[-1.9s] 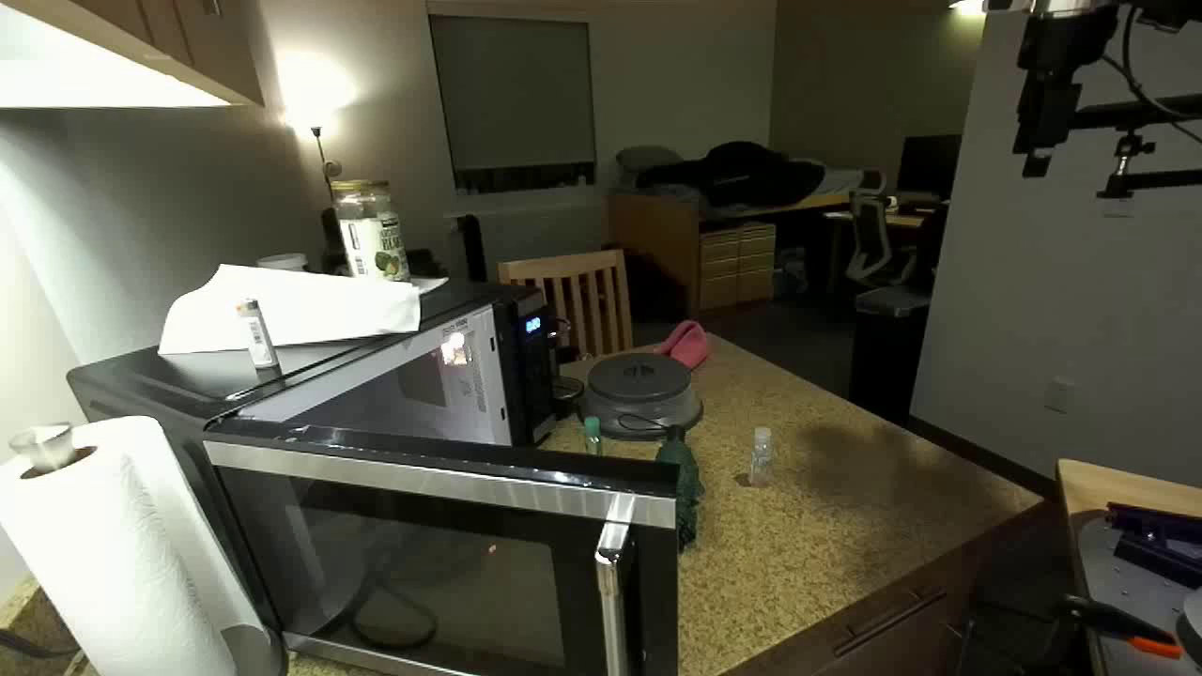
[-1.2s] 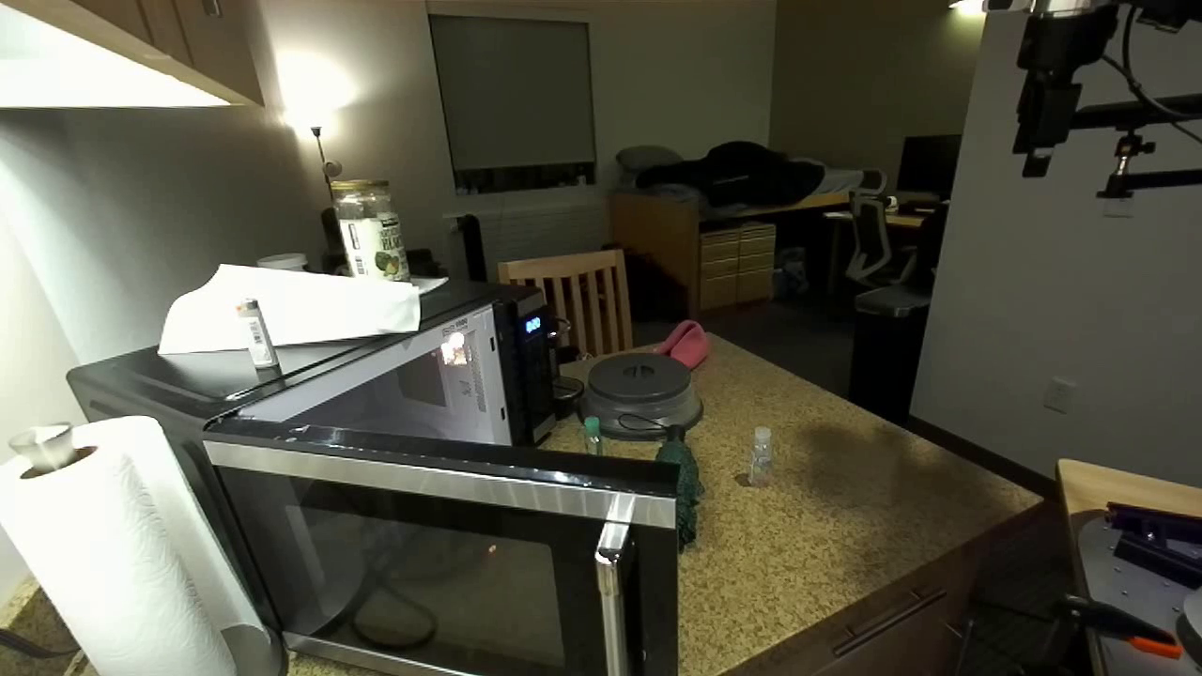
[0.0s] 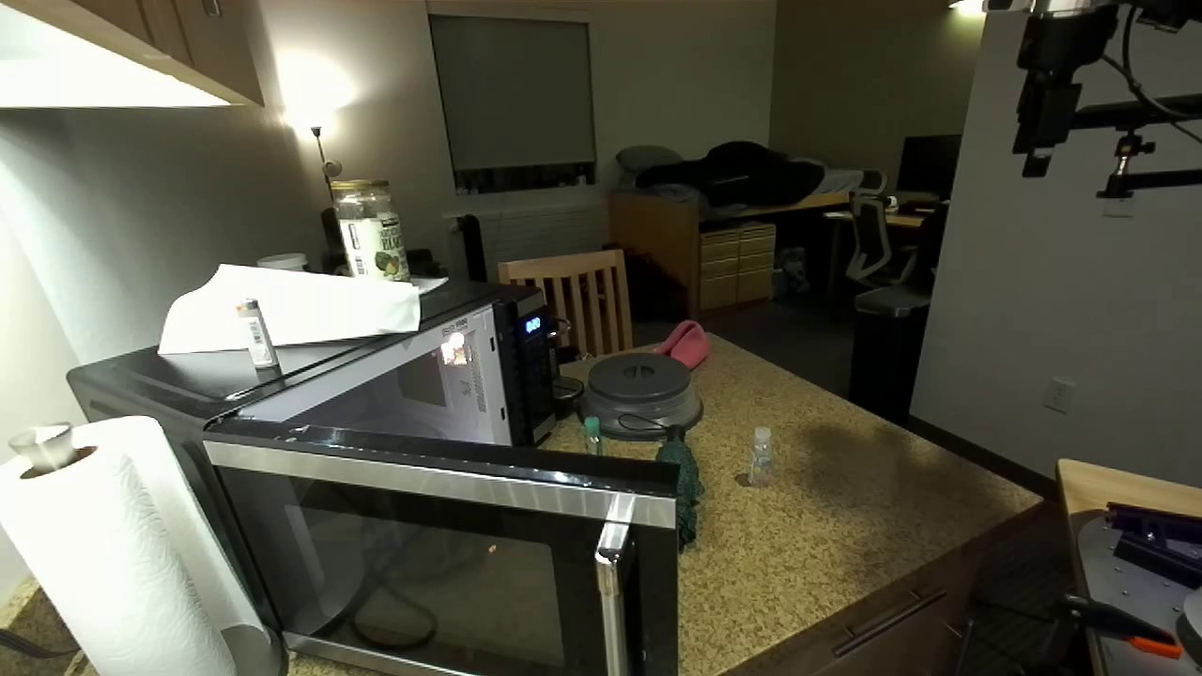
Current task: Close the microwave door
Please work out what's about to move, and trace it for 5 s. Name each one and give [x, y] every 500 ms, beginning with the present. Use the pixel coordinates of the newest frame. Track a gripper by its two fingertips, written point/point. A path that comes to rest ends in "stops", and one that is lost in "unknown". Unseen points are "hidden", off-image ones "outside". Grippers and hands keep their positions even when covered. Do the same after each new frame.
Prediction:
gripper: [1024, 152]/[1033, 175] [1024, 152]/[1033, 175] [1024, 152]/[1033, 175] [1024, 152]/[1033, 175] [1020, 154]/[1032, 176] [991, 164]/[1024, 182] [953, 209]/[1003, 230] [931, 237]/[998, 265] [883, 254]/[951, 286] [830, 284]/[897, 327] [809, 300]/[873, 346]

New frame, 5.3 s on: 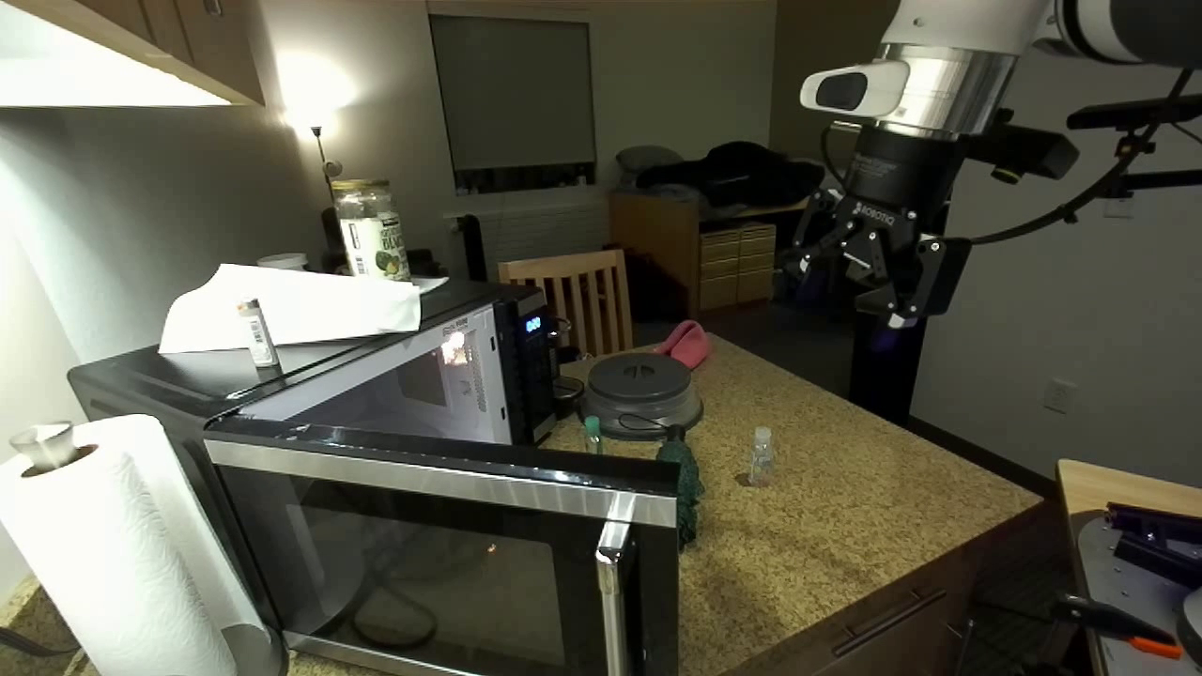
black and silver microwave door: [458, 558] [458, 558] [458, 558] [458, 558] [459, 557] [460, 555] [461, 548] [462, 541] [453, 516] [431, 486] [402, 471]
gripper: [809, 299]/[874, 345] [810, 305]/[876, 351] [811, 398]/[933, 473] [766, 476]/[910, 579] [714, 533]/[863, 658] [692, 575]/outside [683, 569]/outside [663, 520]/[749, 609] [658, 458]/[717, 527] [631, 373]/[658, 422] [595, 336]/[612, 383]

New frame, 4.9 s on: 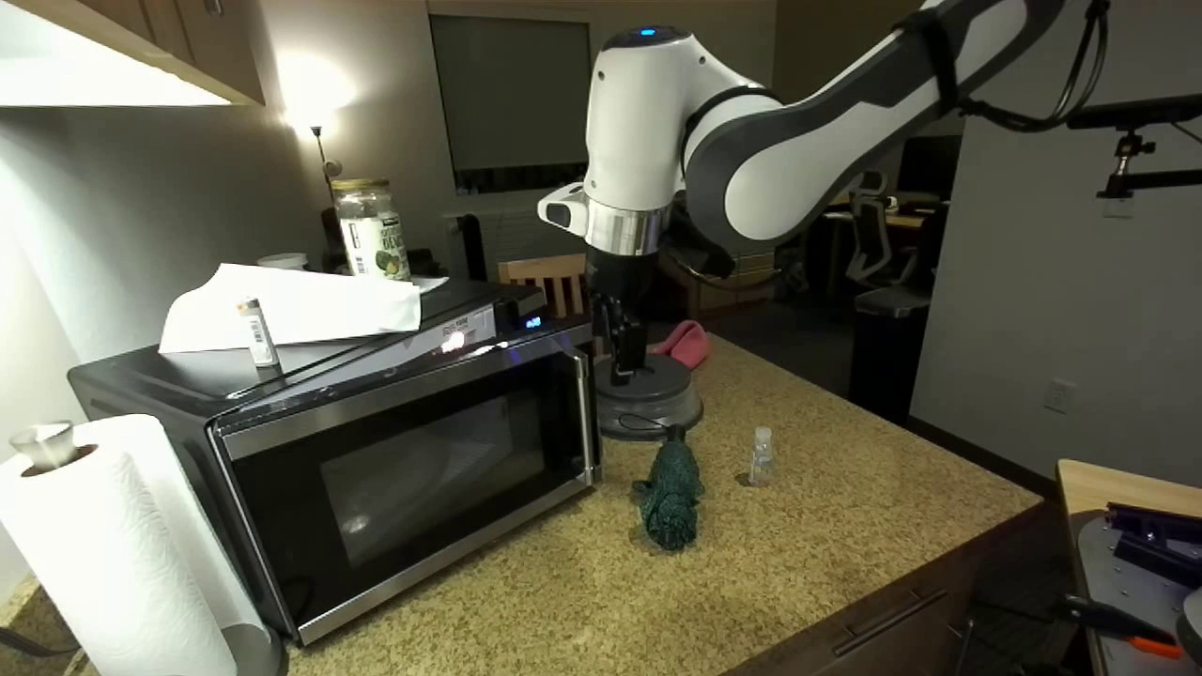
black and silver microwave door: [408, 473] [386, 466] stops
gripper: [600, 335]/[617, 381] [595, 357]/[616, 408] [623, 411]/[653, 467] [664, 449]/[701, 507] [680, 498]/[715, 556] [617, 473]/[637, 527] [573, 435]/[589, 487] [549, 412]/[558, 460] [547, 407]/[554, 455] [547, 407]/[554, 455] [534, 398]/[535, 443]

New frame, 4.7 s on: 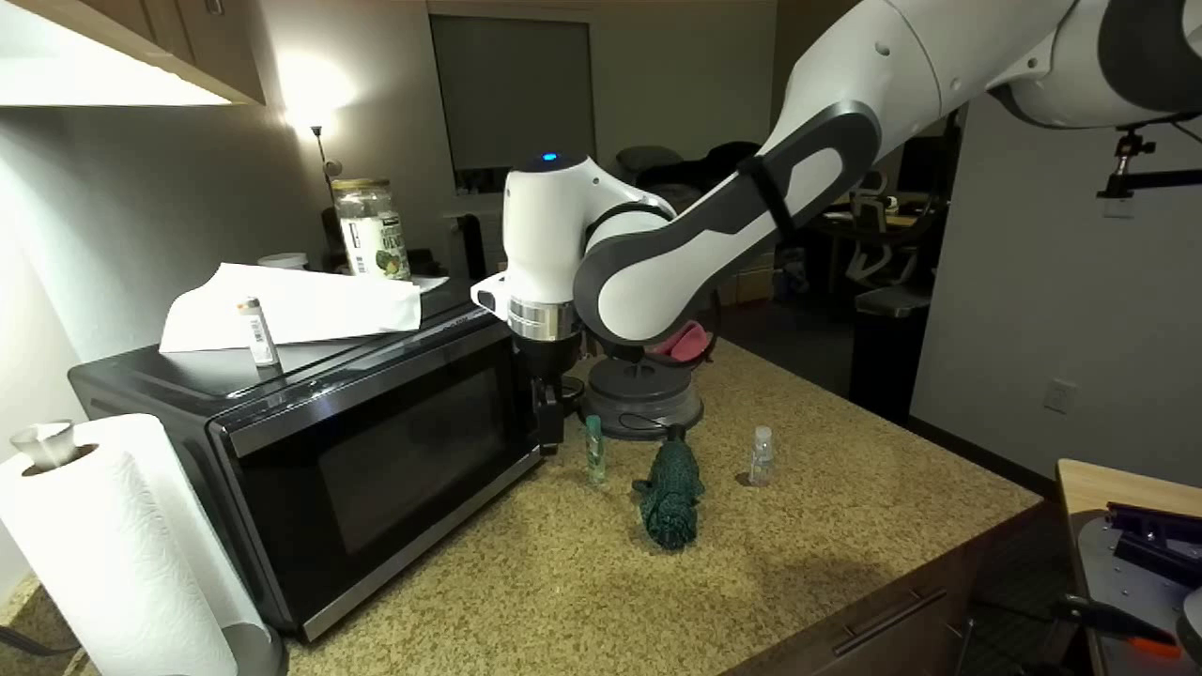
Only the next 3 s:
gripper: [542, 404]/[548, 450] [527, 387]/[525, 431] [507, 376]/[502, 418] [502, 371]/[499, 412] [516, 345]/[514, 383] [493, 363]/[493, 406] [465, 425]/[465, 484]

